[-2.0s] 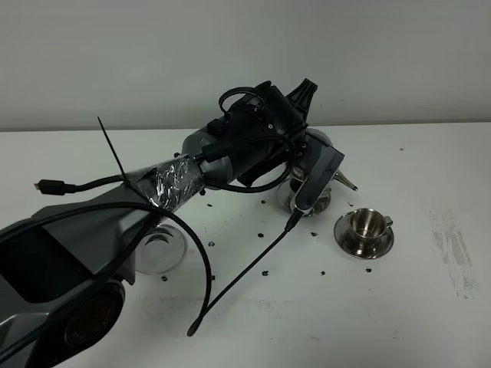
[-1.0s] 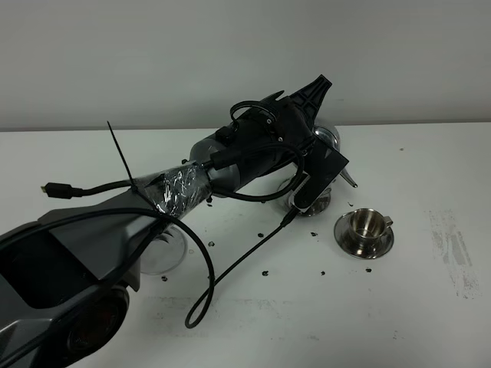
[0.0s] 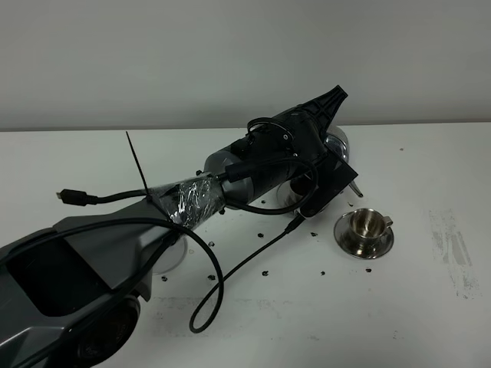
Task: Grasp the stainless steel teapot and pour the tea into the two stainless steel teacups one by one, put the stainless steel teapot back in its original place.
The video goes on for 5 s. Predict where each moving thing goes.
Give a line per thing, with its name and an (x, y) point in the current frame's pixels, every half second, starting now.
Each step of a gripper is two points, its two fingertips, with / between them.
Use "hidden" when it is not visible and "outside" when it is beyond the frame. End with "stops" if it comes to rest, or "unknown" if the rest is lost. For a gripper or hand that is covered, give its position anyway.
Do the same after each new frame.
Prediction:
stainless steel teapot: (325, 156) (324, 157) (328, 160) (328, 161) (328, 164) (329, 164) (333, 162) (337, 160) (340, 159) stops
black robot gripper: (301, 139)/(307, 132) (302, 139)/(308, 132) (307, 140)/(314, 133) (308, 140)/(315, 134) (309, 143)/(316, 136) (311, 142)/(318, 136) (314, 139)/(321, 133) (319, 136)/(326, 130) (321, 134)/(328, 128) (323, 133)/(330, 127) (326, 132)/(334, 127)

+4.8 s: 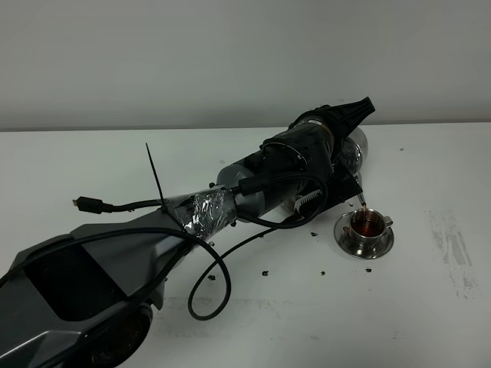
stainless steel teapot: (341, 158) (343, 156) (341, 157) (343, 157) (346, 160) (352, 162) (356, 163) (352, 162) (333, 151) (306, 210) (284, 246)
black robot gripper: (325, 133)/(333, 127) (328, 130)/(335, 125) (327, 130)/(335, 126) (329, 129)/(337, 124) (334, 132)/(342, 128) (341, 133)/(349, 130) (345, 133)/(353, 130) (338, 135)/(346, 131) (305, 138)/(312, 131) (267, 212)/(271, 203) (247, 256)/(244, 248)

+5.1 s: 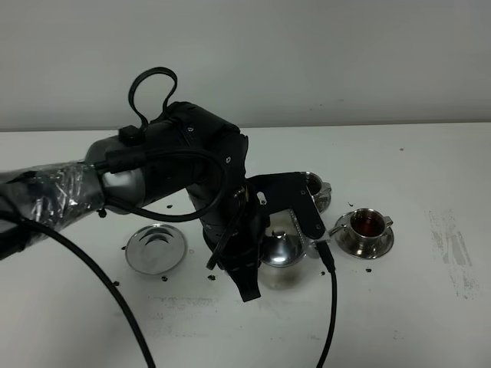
stainless steel teapot: (281, 250) (253, 238) (226, 227) (178, 224) (144, 225) (147, 227) (149, 229) stops
black robot gripper: (245, 261)/(241, 254) (220, 254)/(215, 247) (196, 246)/(190, 239) (153, 249)/(145, 243) (123, 254)/(115, 249) (129, 255)/(120, 251) (134, 257)/(125, 253) (136, 260)/(127, 256) (138, 260)/(128, 255) (142, 260)/(125, 252) (141, 232)/(100, 221)

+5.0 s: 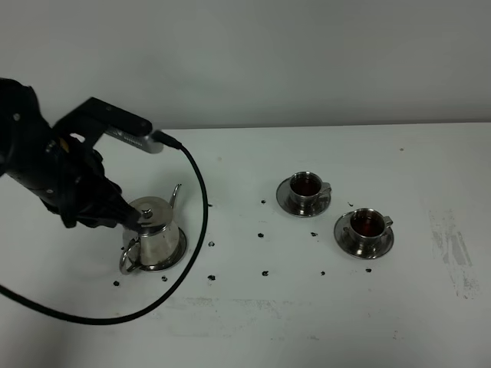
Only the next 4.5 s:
black robot gripper: (141, 229)/(98, 219) (62, 206)/(13, 206) (12, 219)/(0, 215) outside outside outside outside outside outside outside

